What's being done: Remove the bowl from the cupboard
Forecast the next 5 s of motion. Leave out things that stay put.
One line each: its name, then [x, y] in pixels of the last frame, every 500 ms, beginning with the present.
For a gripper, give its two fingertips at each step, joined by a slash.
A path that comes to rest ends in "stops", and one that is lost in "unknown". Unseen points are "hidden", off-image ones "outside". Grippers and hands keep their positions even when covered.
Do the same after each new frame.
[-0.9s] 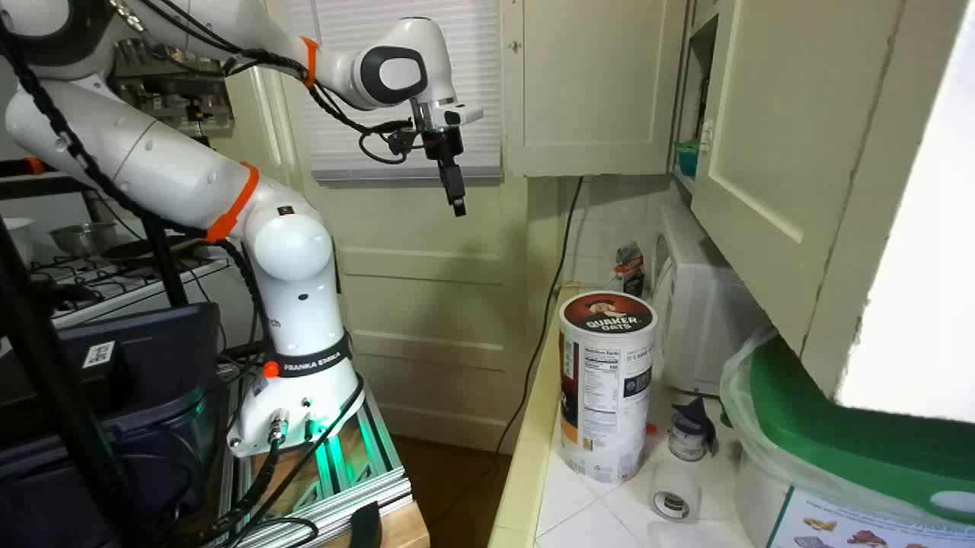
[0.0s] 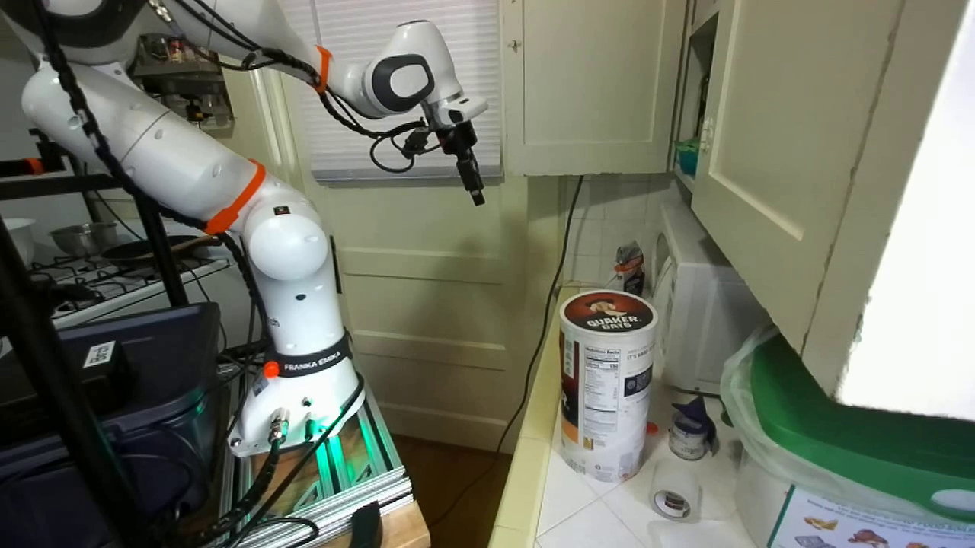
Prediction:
teal bowl: [702, 160] [702, 160] [702, 160] [702, 160] [702, 160] [702, 160] [702, 160] [702, 160] [703, 159] [696, 149] [644, 158]
gripper: [483, 205]/[481, 192] [547, 175]/[552, 159] [583, 168]/[598, 147] [600, 150]/[619, 126] [630, 144]/[651, 118] [655, 159]/[678, 135] [671, 159]/[693, 136] [696, 160]/[710, 146] [706, 162]/[707, 160] [686, 150]/[688, 149] [643, 161]/[643, 160]

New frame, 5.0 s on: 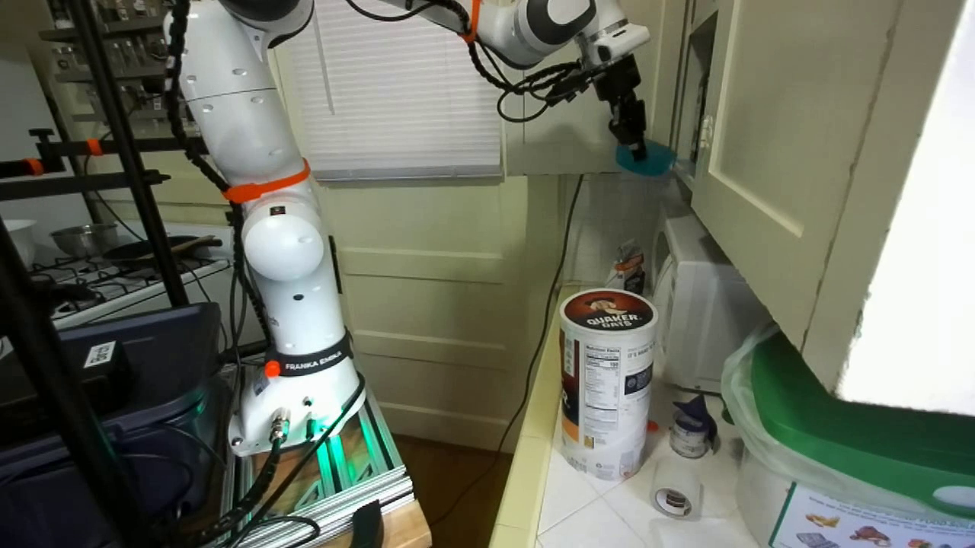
teal bowl: [644, 158] [604, 197] [596, 227] [582, 269] [579, 269] [588, 277] [598, 285] hidden hidden hidden hidden
gripper: [643, 161]/[643, 160] [605, 201]/[605, 200] [598, 229]/[599, 229] [580, 279]/[580, 278] [578, 279]/[578, 278] [584, 275]/[584, 274] [596, 298]/[596, 296] [595, 322]/[595, 321] [593, 326]/[593, 325] [597, 329]/[597, 322] [594, 325]/[596, 302]

